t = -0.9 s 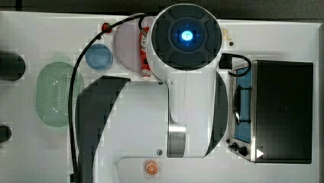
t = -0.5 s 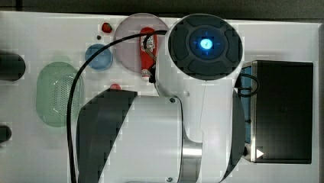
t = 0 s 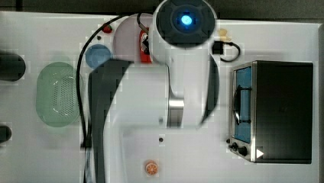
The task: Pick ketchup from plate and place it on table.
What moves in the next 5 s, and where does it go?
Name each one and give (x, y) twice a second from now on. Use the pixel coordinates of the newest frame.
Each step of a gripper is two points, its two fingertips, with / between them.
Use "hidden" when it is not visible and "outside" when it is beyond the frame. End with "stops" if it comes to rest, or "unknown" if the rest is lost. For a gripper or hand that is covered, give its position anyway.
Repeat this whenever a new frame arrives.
gripper: (179, 75)/(155, 54) (169, 74)/(147, 61) (168, 57)/(146, 51) (163, 49)/(141, 46) (156, 52)/(136, 50) (155, 51)/(140, 49) (155, 48)/(140, 47) (160, 50)/(144, 49) (166, 34)/(146, 29) (190, 70)/(172, 63) (183, 112)/(168, 106)

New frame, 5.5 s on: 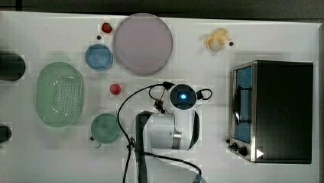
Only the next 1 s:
gripper: (181, 115)/(162, 107) (185, 112)/(164, 103) (196, 95)/(172, 73)

